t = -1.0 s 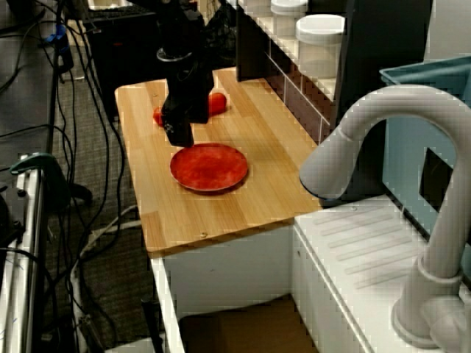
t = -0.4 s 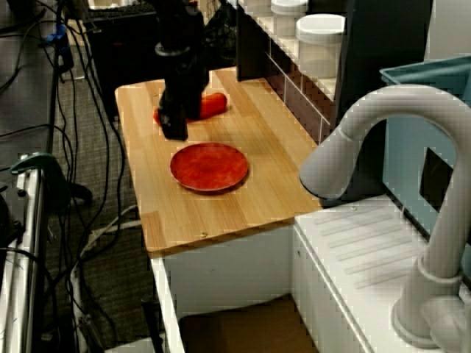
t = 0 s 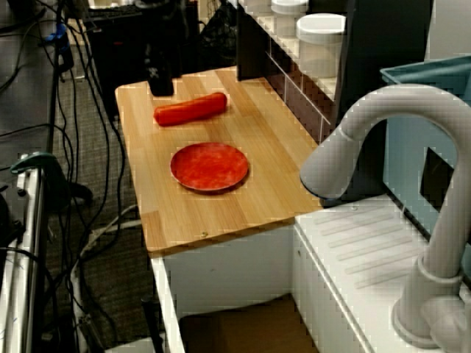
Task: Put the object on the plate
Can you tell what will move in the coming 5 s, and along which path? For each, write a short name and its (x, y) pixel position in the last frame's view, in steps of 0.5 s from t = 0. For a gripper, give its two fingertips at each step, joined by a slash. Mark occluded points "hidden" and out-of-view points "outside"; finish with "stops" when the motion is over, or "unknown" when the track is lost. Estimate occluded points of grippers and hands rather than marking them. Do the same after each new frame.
red sausage: (191, 110) (191, 110) (191, 110) (191, 110) (190, 110) (189, 109) (188, 108) (187, 96) (189, 76) (193, 59) (195, 88)
black robot gripper: (163, 95)/(174, 76) (179, 111)/(166, 94) (191, 110)/(174, 96) (188, 102)/(173, 88) (185, 102)/(173, 88) (185, 113)/(174, 100) (184, 125)/(176, 113) (181, 113)/(175, 102) (180, 93)/(174, 83) (181, 77)/(175, 66) (180, 110)/(176, 97)

